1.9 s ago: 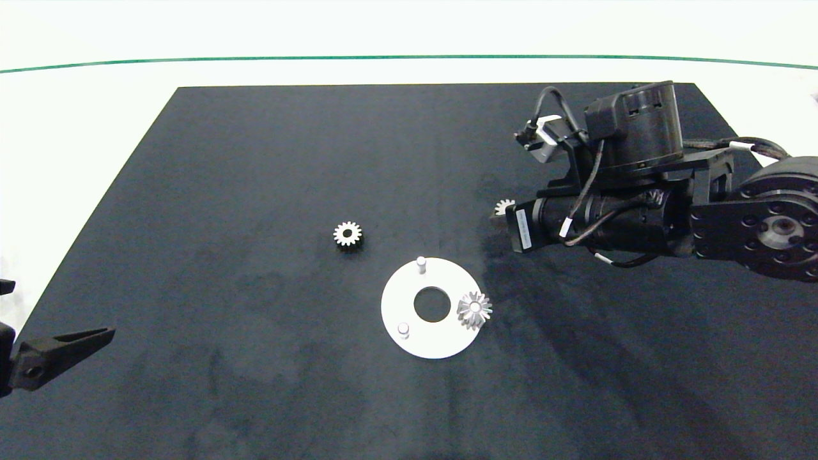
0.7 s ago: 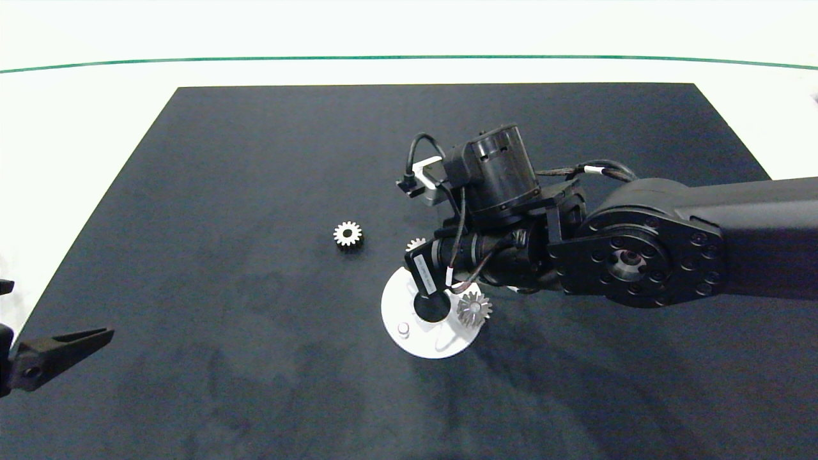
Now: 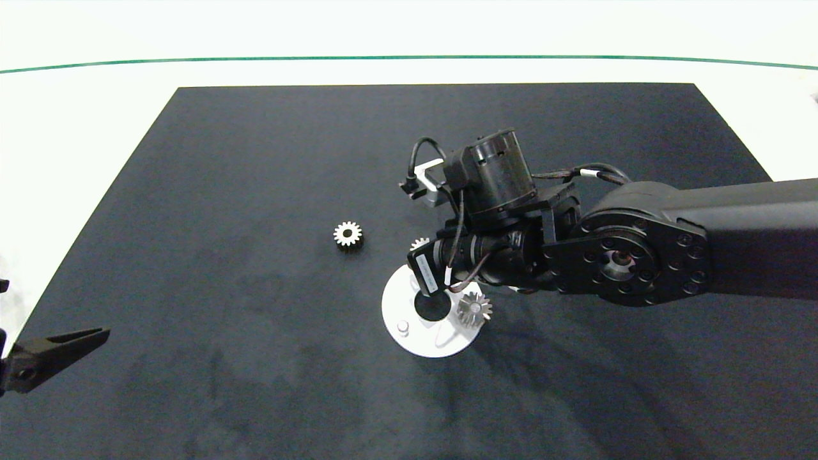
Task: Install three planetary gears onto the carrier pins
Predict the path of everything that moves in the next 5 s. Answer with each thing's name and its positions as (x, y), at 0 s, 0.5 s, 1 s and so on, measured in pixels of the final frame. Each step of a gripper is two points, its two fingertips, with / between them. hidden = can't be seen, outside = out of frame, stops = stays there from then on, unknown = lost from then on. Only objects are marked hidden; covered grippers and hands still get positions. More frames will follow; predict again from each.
robot's left gripper: outside/(101, 330) outside/(100, 330) outside/(94, 331) outside/(93, 331) (33, 267)/(132, 309) (274, 219)/(348, 259) (354, 183)/(422, 213) (367, 205)/(427, 231) (325, 194)/(384, 214) (319, 212)/(379, 229) (320, 219)/(379, 236)
robot's right gripper: (423, 252)/(435, 246) (424, 255)/(435, 249) (399, 269)/(456, 238) (400, 269)/(457, 238) (461, 254)/(526, 225) (700, 264)/(792, 235) outside outside stops

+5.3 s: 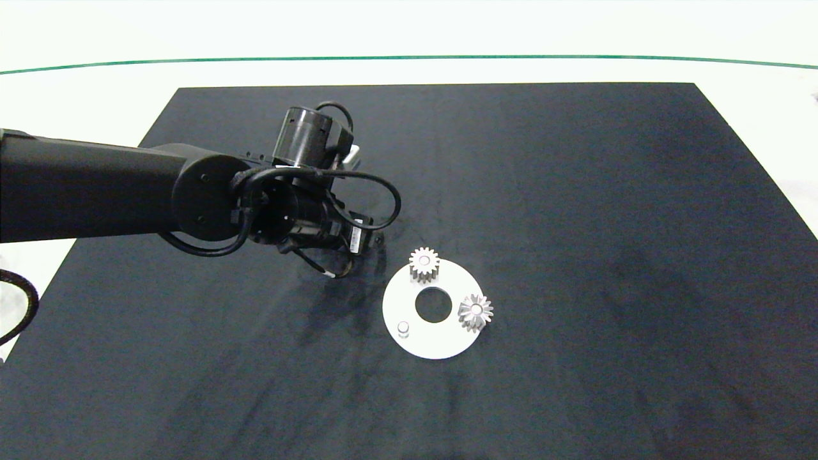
small silver gear: hidden hidden hidden hidden hidden hidden hidden (374, 302) (386, 311) (402, 318) (410, 322)
robot's left gripper: (320, 221)/(378, 238) (323, 226)/(372, 240) (326, 228)/(366, 240) (330, 228)/(361, 237) (339, 224)/(361, 230) (340, 236)/(352, 240) (324, 243)/(333, 245) (353, 294)/(363, 301) (388, 299)/(397, 306) (399, 307)/(407, 314) (410, 309)/(418, 316)

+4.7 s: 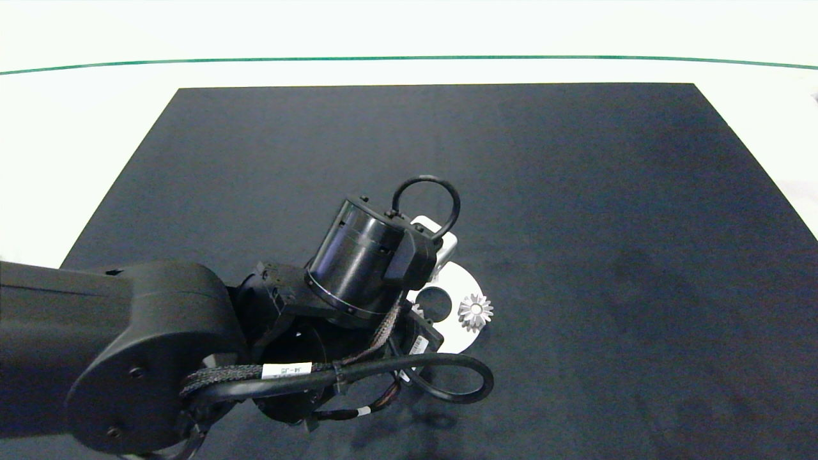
robot's left gripper: (405, 306)/(413, 313) (412, 311)/(420, 318) (410, 310)/(419, 317) (407, 311)/(415, 318) (407, 311)/(415, 318) (411, 305)/(420, 312) (404, 310)/(413, 318) (402, 315)/(411, 322) (406, 317)/(414, 324) (382, 296)/(443, 349) (364, 282)/(428, 332)

